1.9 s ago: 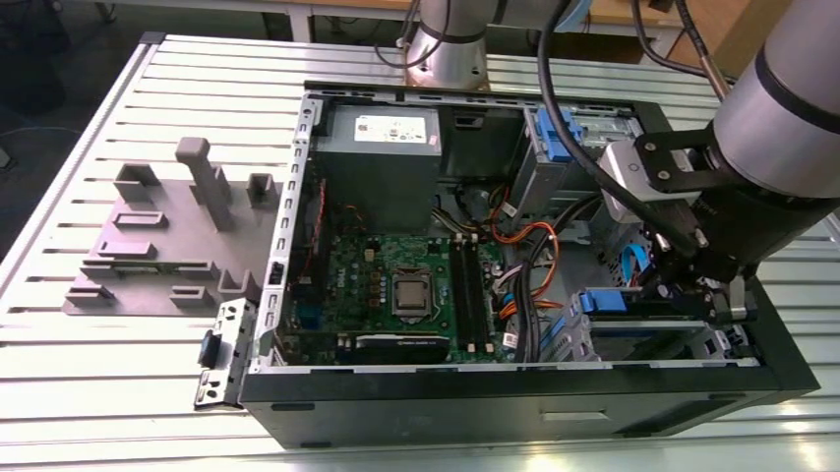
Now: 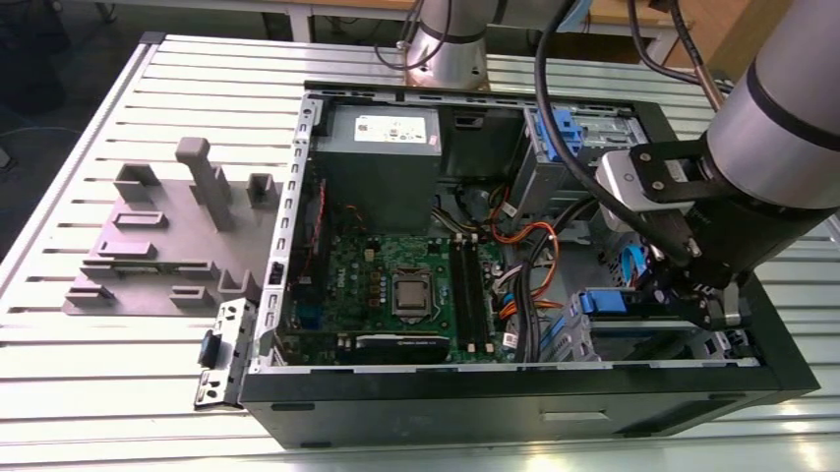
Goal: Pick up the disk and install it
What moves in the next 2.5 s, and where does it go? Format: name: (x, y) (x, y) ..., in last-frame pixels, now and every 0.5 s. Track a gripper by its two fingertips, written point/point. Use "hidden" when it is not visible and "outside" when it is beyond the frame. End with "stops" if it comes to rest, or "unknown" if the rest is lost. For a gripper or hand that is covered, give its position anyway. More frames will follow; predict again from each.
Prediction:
gripper: (647, 292)/(650, 298) (648, 290)/(651, 298) (652, 281)/(658, 296) (657, 277)/(662, 290) (660, 282)/(660, 283) (661, 282)/(661, 282)

